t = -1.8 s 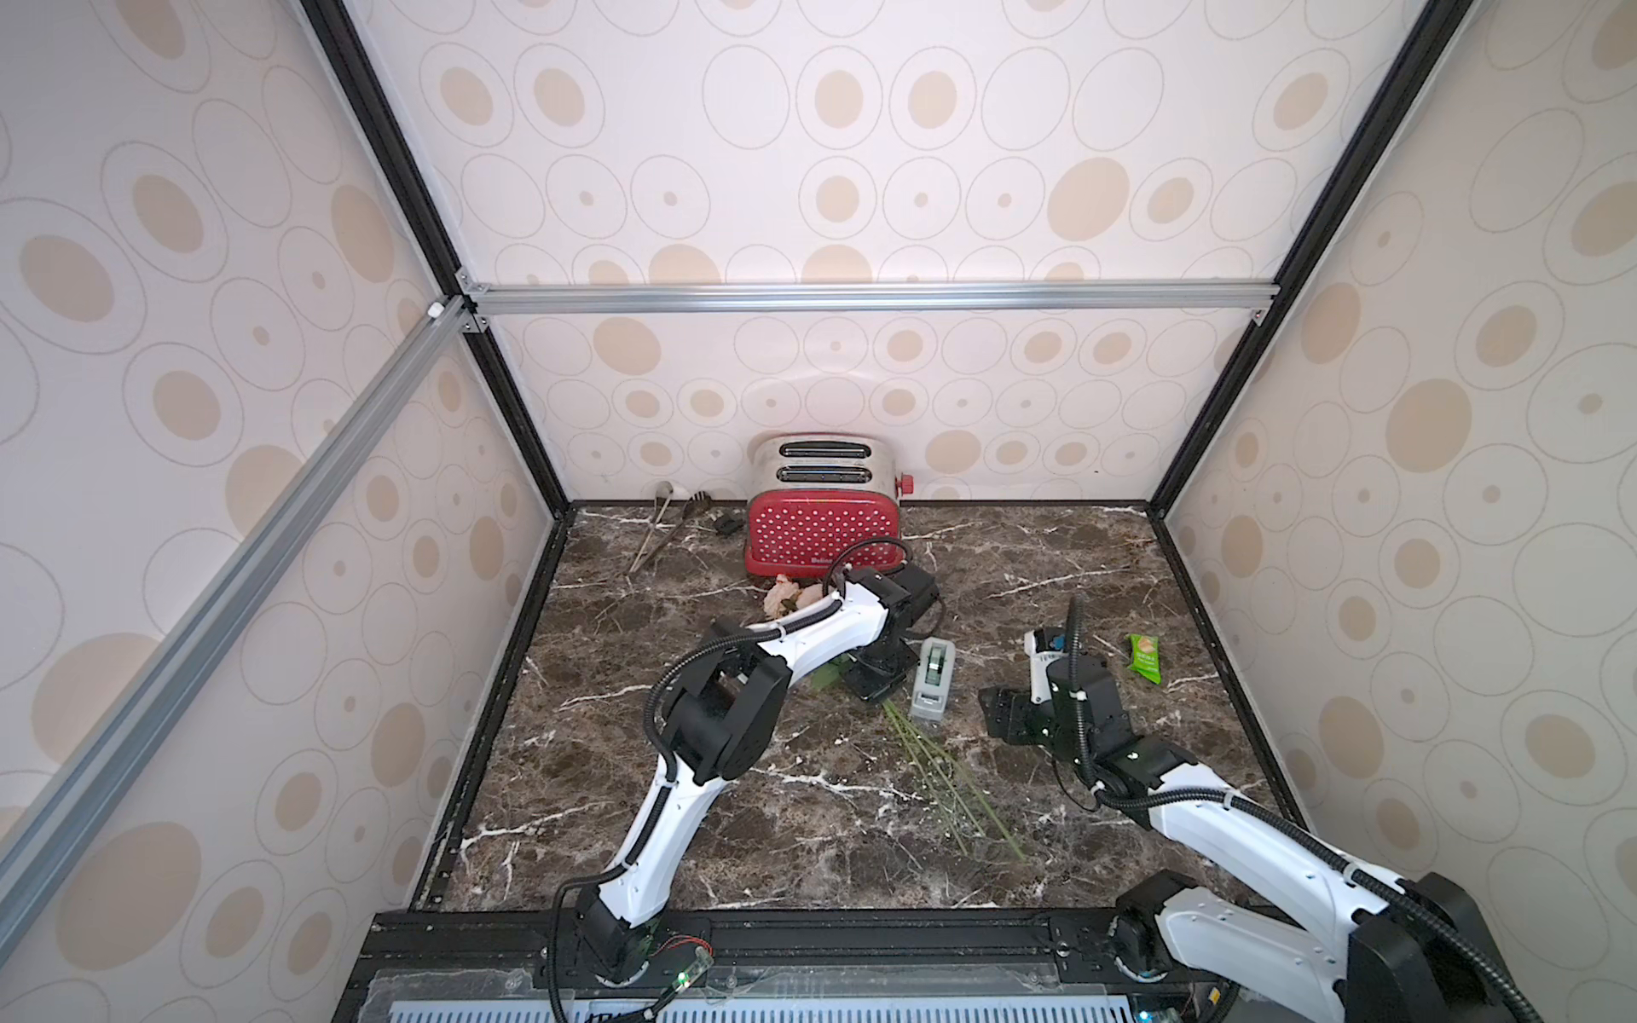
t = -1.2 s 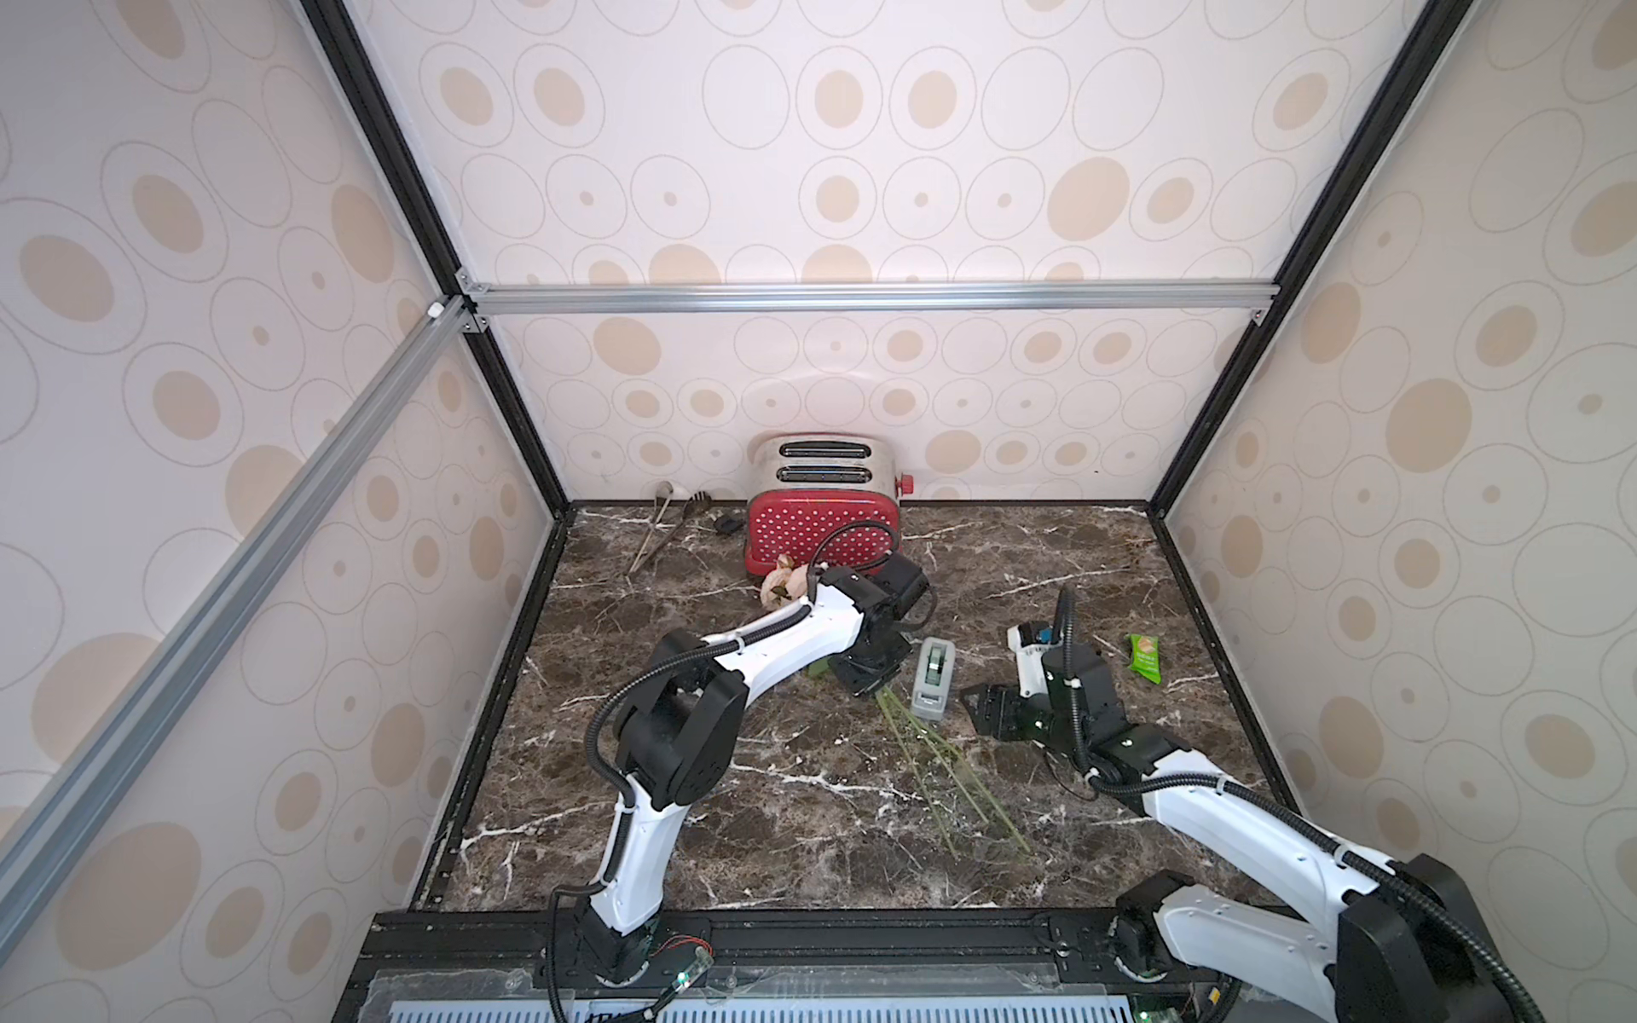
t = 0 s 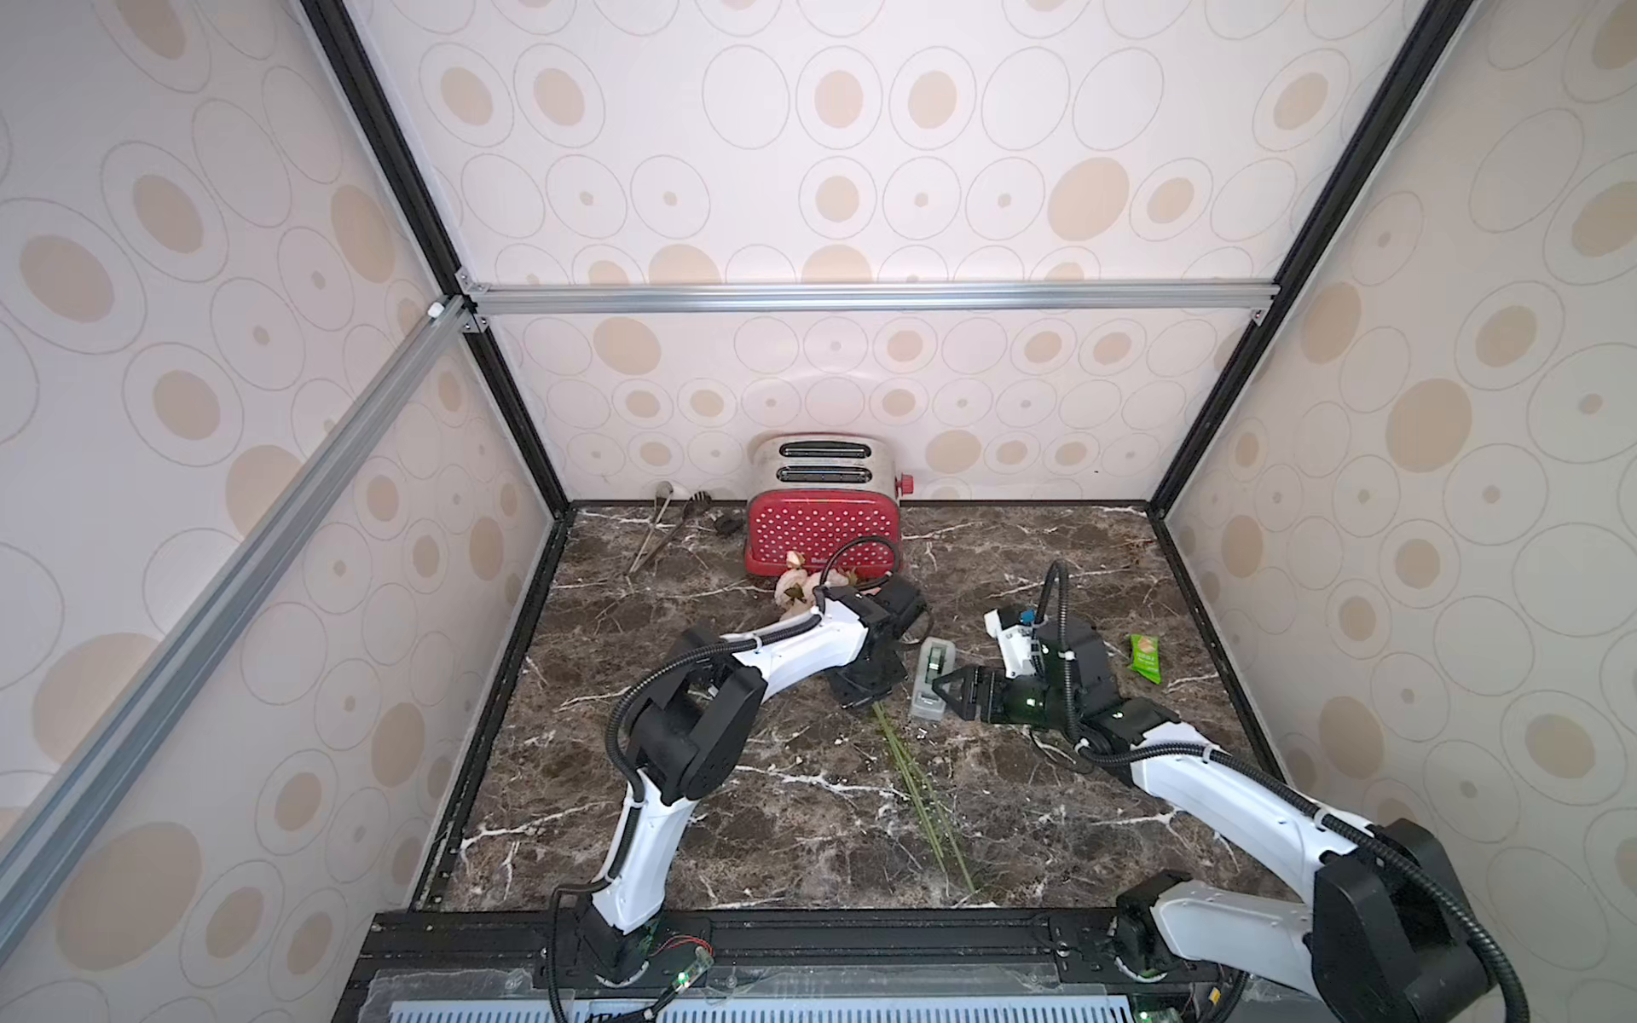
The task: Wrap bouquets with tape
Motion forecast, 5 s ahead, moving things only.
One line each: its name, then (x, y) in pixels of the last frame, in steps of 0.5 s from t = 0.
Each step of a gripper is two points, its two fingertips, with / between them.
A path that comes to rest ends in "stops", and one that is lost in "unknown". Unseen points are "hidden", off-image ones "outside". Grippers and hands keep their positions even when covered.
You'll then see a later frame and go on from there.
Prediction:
pink flower bouquet: (849, 662) (850, 668) (852, 670) (853, 670) (853, 668) (852, 659) (854, 637) stops
robot's left gripper: (870, 701)/(874, 699) (862, 712)/(874, 705) (866, 715)/(885, 705) (870, 714)/(891, 704) (875, 710)/(876, 709) (866, 692)/(868, 692) (871, 676)/(872, 675) (876, 654)/(877, 653) (877, 655)/(879, 654) (870, 657)/(886, 644) (881, 651)/(890, 641)
robot's right gripper: (934, 681)/(967, 682) (939, 687)/(971, 688) (940, 691)/(973, 692) (942, 690)/(974, 691) (950, 686)/(983, 688) (948, 688)/(980, 690) (891, 688)/(912, 685) (880, 696)/(893, 698) stops

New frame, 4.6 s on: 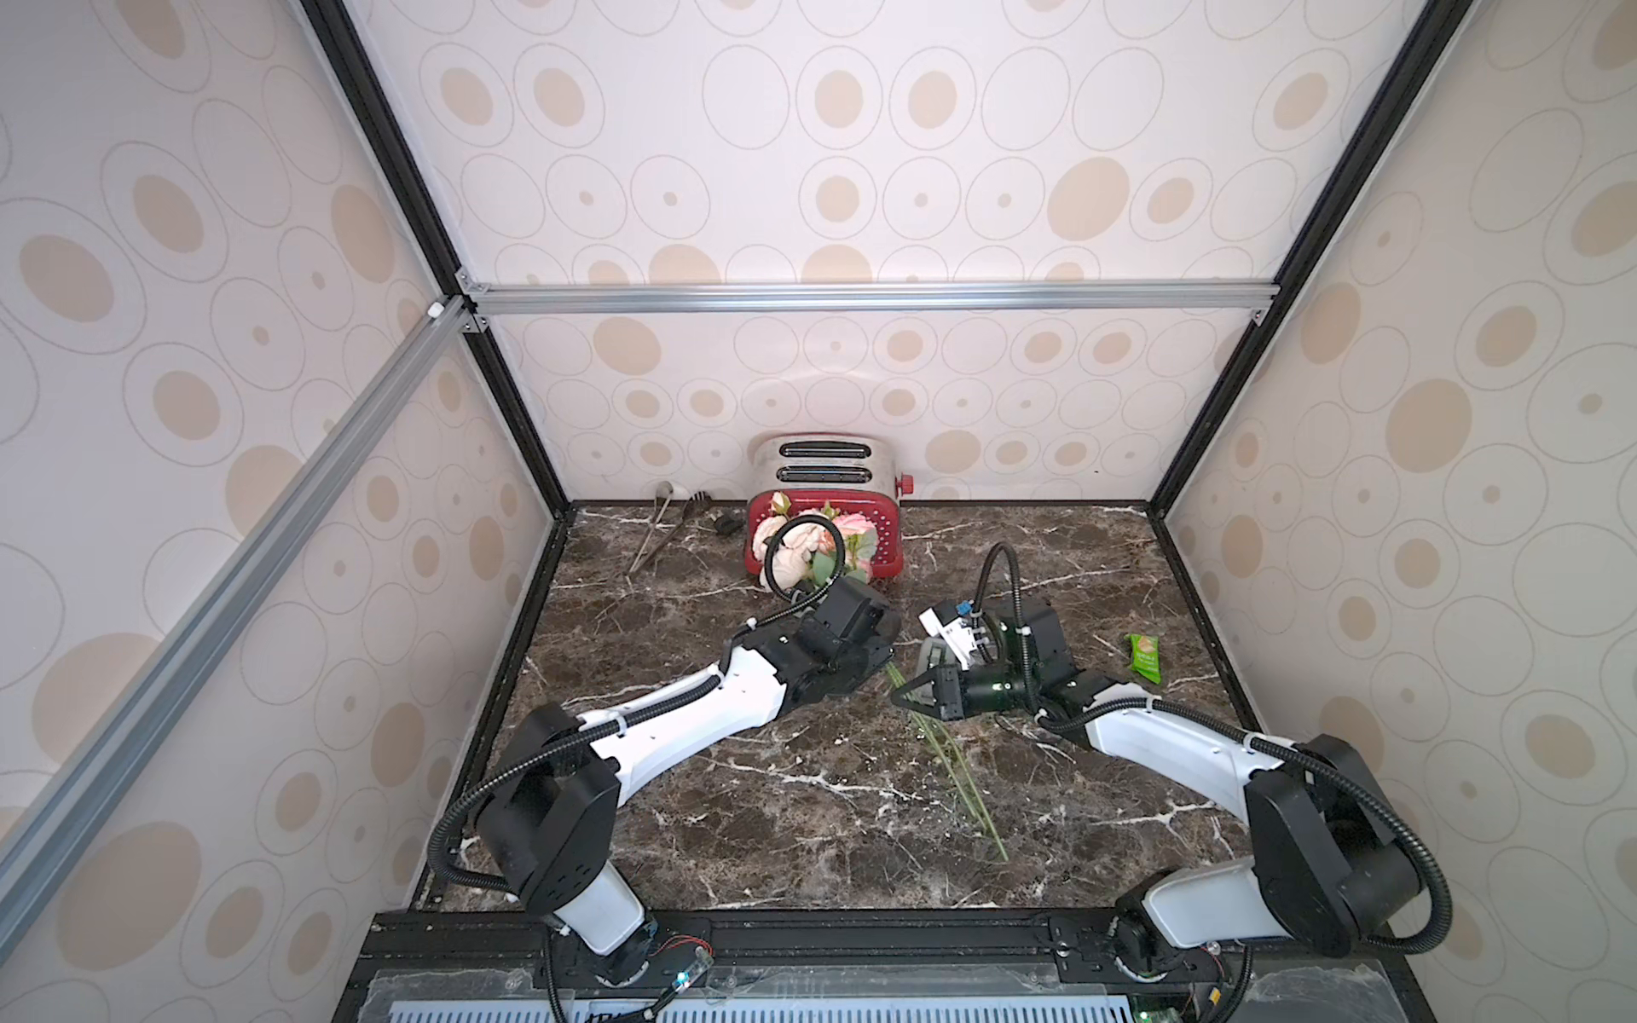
pink flower bouquet: (857, 621) (853, 625) (830, 646) (795, 669) (779, 672) (774, 675) (782, 680) (804, 692) (820, 694) (801, 704) (795, 706)
robot's left gripper: (864, 660)/(886, 640) (887, 644)/(889, 642) (870, 654)/(872, 652) (833, 683)/(834, 681) (819, 687)/(821, 685) (815, 693)/(816, 691) (814, 693)/(816, 691) (835, 716)/(836, 713) (871, 705)/(873, 703) (841, 720)/(842, 718) (837, 721)/(838, 719)
robot's right gripper: (891, 695)/(892, 695) (889, 695)/(890, 695) (903, 674)/(915, 674) (937, 708)/(951, 713) (932, 715)/(940, 718) (925, 716)/(931, 718) (925, 717)/(925, 717) (929, 696)/(929, 696) (934, 715)/(938, 716) (932, 730)/(941, 733) (920, 718)/(928, 721)

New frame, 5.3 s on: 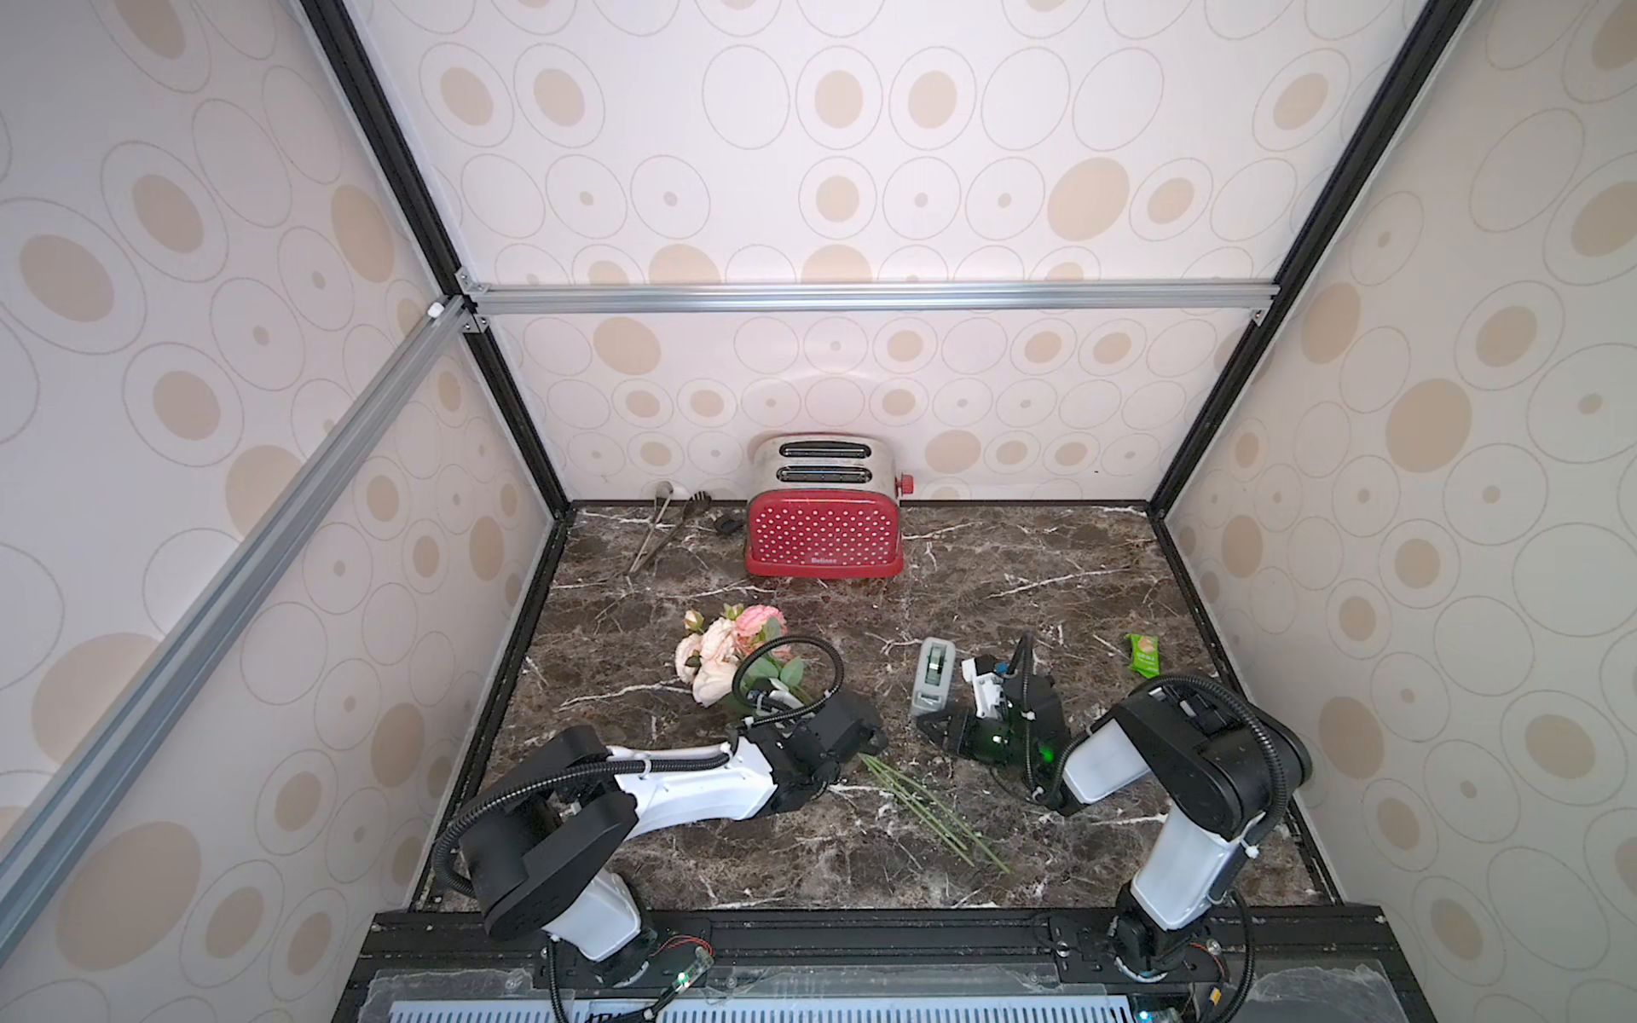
pink flower bouquet: (795, 706) (807, 702) (835, 687) stops
robot's left gripper: (836, 721)/(837, 719) (848, 722)/(849, 720) (880, 703)/(882, 701) (892, 693)/(893, 691) (897, 688)/(897, 686) (897, 688)/(898, 686) (891, 692)/(892, 689) (889, 686)/(890, 684) stops
robot's right gripper: (921, 720)/(922, 720) (922, 701)/(922, 701) (926, 709)/(926, 709) (925, 715)/(926, 715) (926, 734)/(936, 740) (927, 736)/(951, 734) (946, 715)/(975, 702) (936, 720)/(956, 706) (927, 716)/(943, 704) stops

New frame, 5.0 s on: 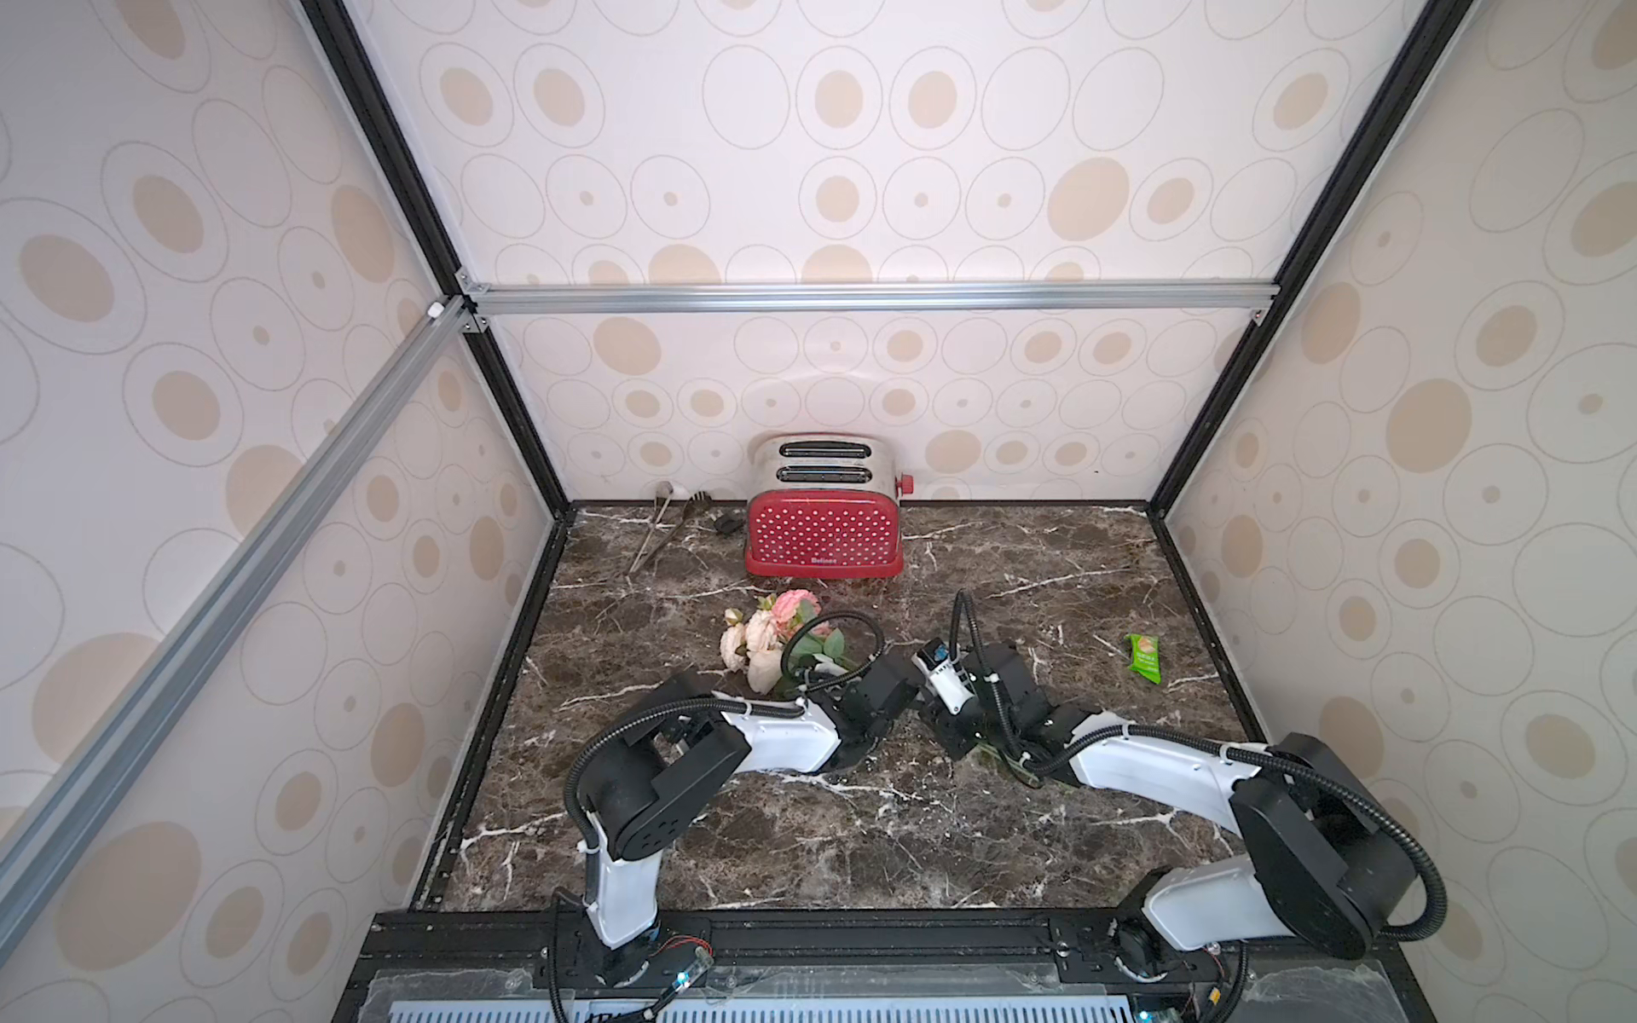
robot's right gripper: (920, 710)/(935, 698) (920, 713)/(940, 697) (919, 691)/(954, 688) (927, 702)/(956, 691) (937, 714)/(954, 687) (925, 712)/(936, 692) (921, 702)/(929, 683) (919, 692)/(925, 680) (920, 690)/(922, 684) (922, 706)/(950, 672) (942, 668)/(975, 661)

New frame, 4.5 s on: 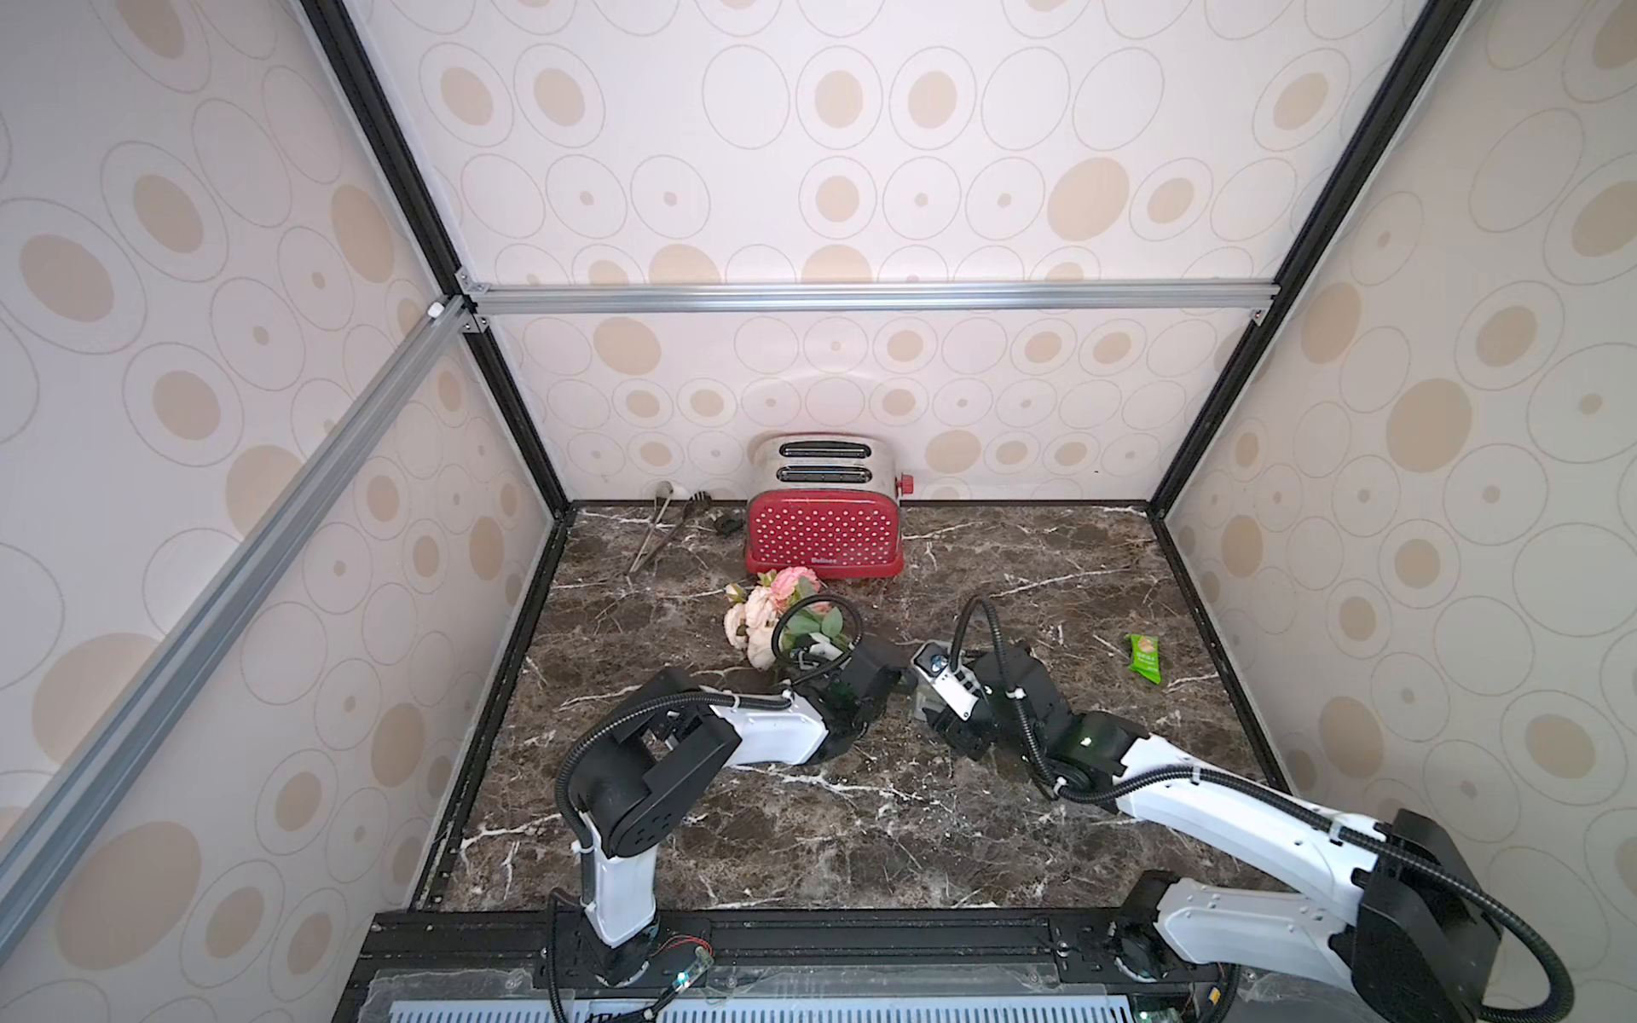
pink flower bouquet: (836, 660) (844, 646) (848, 636) (851, 632) (853, 632) (856, 632) (859, 633) (861, 637) (864, 644) (864, 653) (852, 661)
robot's right gripper: (921, 706)/(952, 670) (940, 666)/(973, 661) (941, 666)/(963, 679) (930, 675)/(941, 694) (927, 669)/(932, 686) (929, 675)/(932, 690) (927, 691)/(933, 699) (928, 718)/(933, 720) (930, 721)/(932, 720) (942, 709)/(943, 708) (943, 697)/(945, 695)

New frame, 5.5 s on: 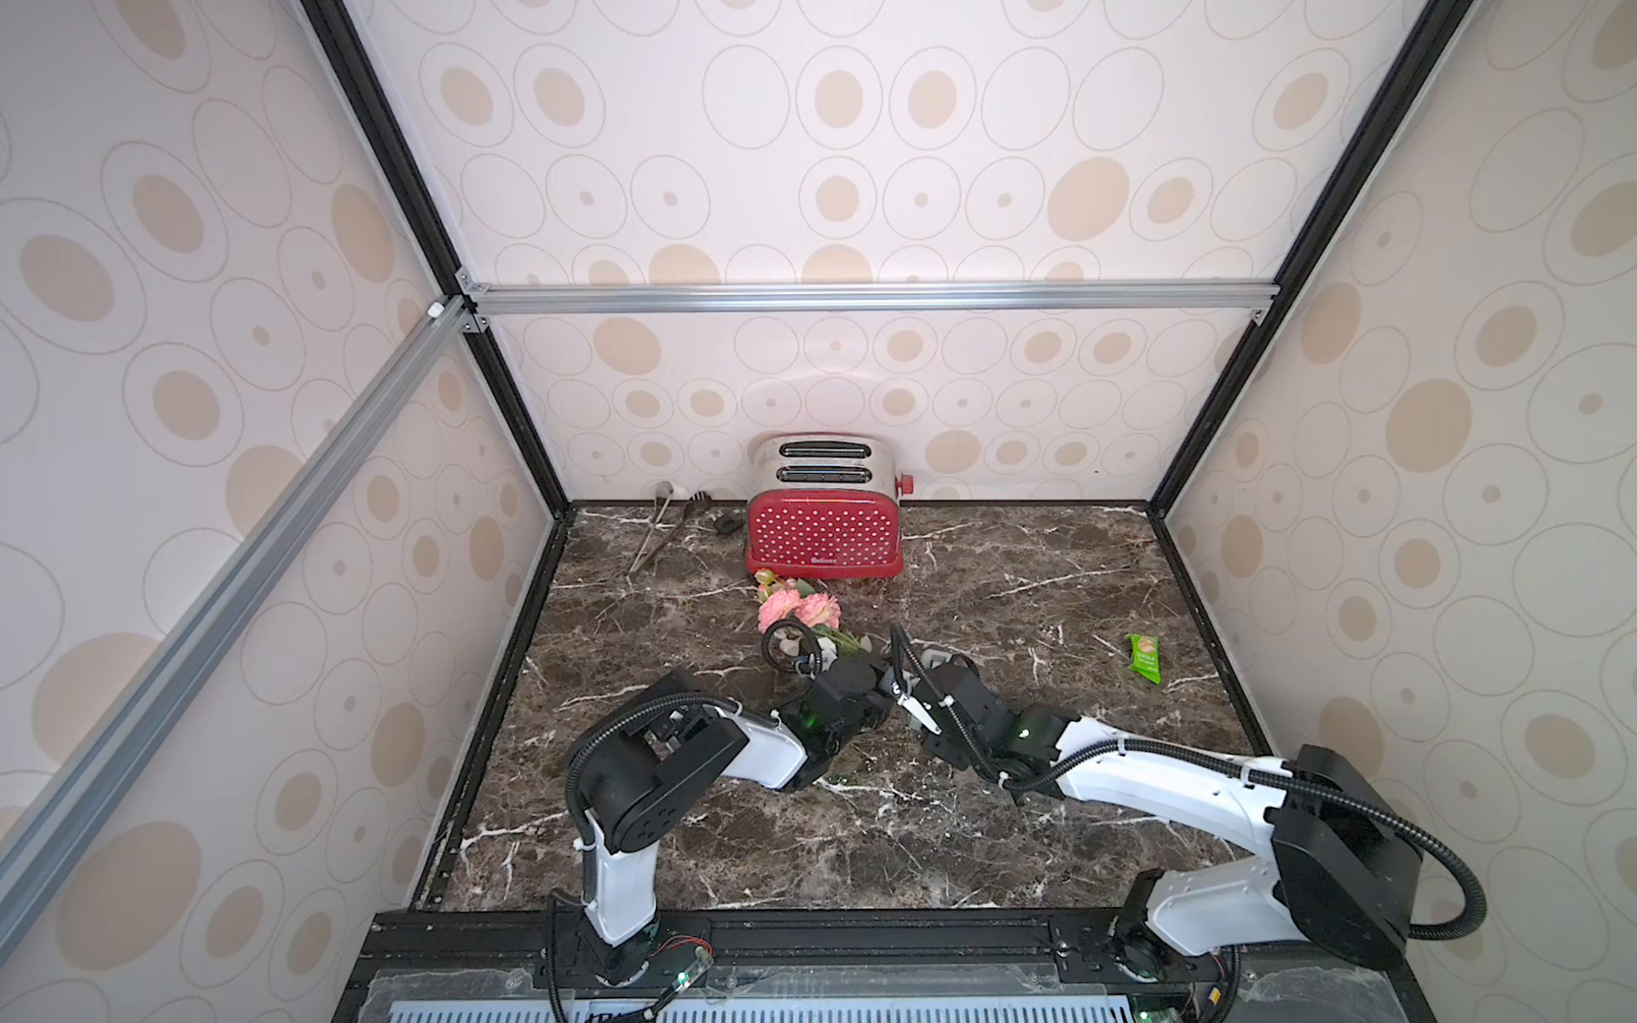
grey tape dispenser: (934, 691) (931, 693) (923, 706) (923, 706) (923, 706) (922, 707) (917, 712) stops
robot's right gripper: (931, 709)/(943, 691) (917, 705)/(942, 697) (917, 715)/(924, 718) (912, 724)/(913, 724) (917, 707)/(918, 706) (913, 716)/(927, 693) (907, 710)/(931, 704) (907, 718)/(908, 718) (911, 722)/(912, 720) (915, 714)/(917, 710) (904, 702)/(933, 689)

